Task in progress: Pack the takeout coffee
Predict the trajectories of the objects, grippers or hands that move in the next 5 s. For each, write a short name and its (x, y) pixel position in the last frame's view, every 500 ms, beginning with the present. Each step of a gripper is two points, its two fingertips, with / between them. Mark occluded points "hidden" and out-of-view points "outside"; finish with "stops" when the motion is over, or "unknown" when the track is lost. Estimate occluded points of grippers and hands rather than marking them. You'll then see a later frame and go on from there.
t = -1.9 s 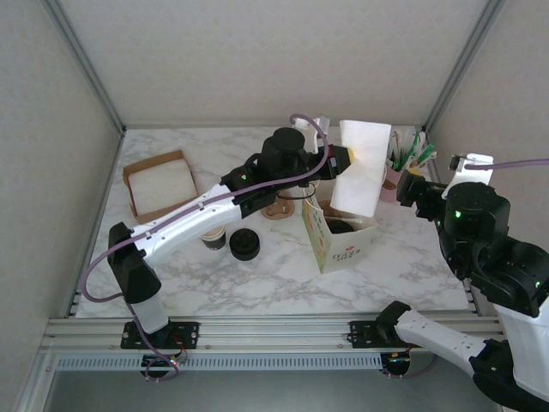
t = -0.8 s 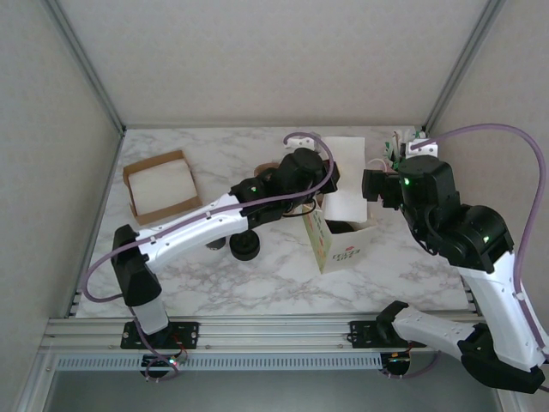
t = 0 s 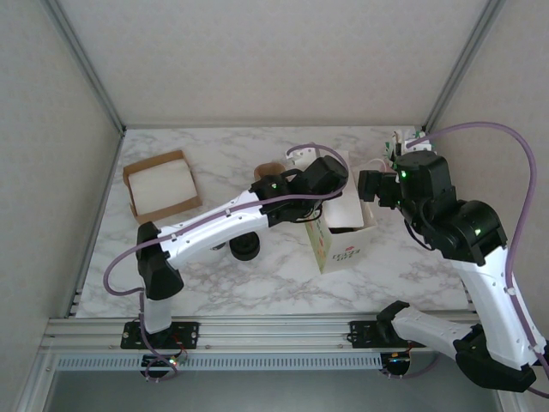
white paper napkin: (341, 191) (342, 198) (343, 204) (340, 208) (334, 209) stops
robot's left gripper: (327, 179)/(327, 179) (328, 183)/(328, 183) (325, 185)/(331, 183) (325, 184)/(334, 181) (327, 165)/(337, 162) (293, 153)/(304, 150) (258, 150)/(268, 145) (256, 154)/(265, 149) (259, 154)/(268, 150) (257, 164)/(279, 156) (251, 189)/(278, 183)
robot's right gripper: (370, 175)/(412, 177) (365, 174)/(406, 176) (364, 174)/(405, 176) (364, 174)/(405, 176) (358, 175)/(398, 176) (337, 177)/(362, 176) (327, 176)/(333, 175) (324, 181)/(325, 181) (323, 188)/(328, 188) (333, 176)/(353, 176) (381, 187)/(411, 190)

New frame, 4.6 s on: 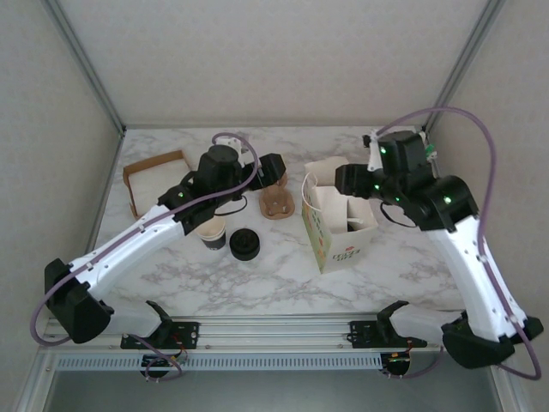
paper takeout bag with handles: (338, 217) (338, 217) (338, 217) (337, 217) (334, 217) (330, 217) stops
robot's left gripper: (255, 169)/(281, 160) (253, 196)/(279, 190) (278, 212)/(290, 211) (292, 220)/(299, 219) (292, 214)/(298, 213) (294, 204)/(300, 203) (281, 194)/(291, 192) (216, 187)/(243, 178) (153, 200)/(182, 185) (136, 215)/(165, 202) (138, 216)/(166, 204)
robot's right gripper: (341, 175)/(364, 175) (389, 192)/(422, 198) (399, 220)/(435, 233) (382, 232)/(405, 250) (363, 232)/(381, 249) (348, 230)/(365, 246) (358, 227)/(380, 243) (380, 210)/(408, 226) (386, 211)/(415, 224) (385, 206)/(414, 219) (377, 205)/(405, 215)

